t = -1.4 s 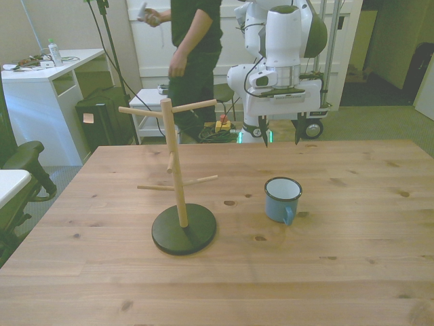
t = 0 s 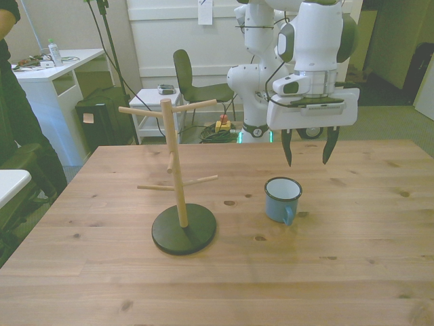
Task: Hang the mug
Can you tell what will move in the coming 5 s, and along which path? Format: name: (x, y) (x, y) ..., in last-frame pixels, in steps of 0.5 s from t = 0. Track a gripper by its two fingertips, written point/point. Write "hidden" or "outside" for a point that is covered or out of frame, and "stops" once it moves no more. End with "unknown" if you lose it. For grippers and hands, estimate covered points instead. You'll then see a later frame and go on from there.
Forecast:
blue mug: (283, 200) (283, 200) (283, 200) (283, 200) (283, 200) (279, 199) (275, 187) (261, 156) (240, 124) (224, 98) (225, 88)
robot gripper: (290, 167)/(324, 164) (285, 183)/(320, 182) (283, 197)/(317, 196) (284, 202)/(312, 202) (289, 202)/(304, 202) (292, 201)/(296, 201) (289, 189)/(292, 190) (276, 158)/(279, 159) (254, 126)/(258, 127) (240, 99)/(243, 100) (243, 90)/(247, 90)

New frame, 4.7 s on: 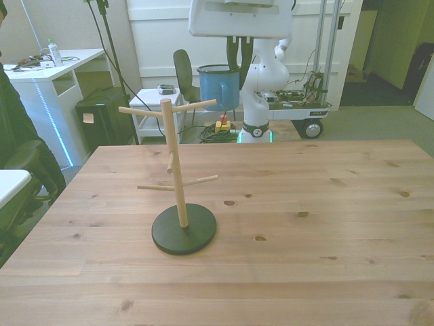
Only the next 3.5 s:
blue mug: (220, 88) (229, 88) (221, 87) (212, 85) (203, 88) (195, 96) (195, 118) (202, 135)
robot gripper: (237, 90)/(240, 90) (247, 90)/(251, 90) (239, 88)/(243, 89) (230, 86)/(234, 87) (221, 89)/(226, 89) (212, 96)/(216, 97) (204, 99)/(211, 99) (193, 102)/(216, 100)

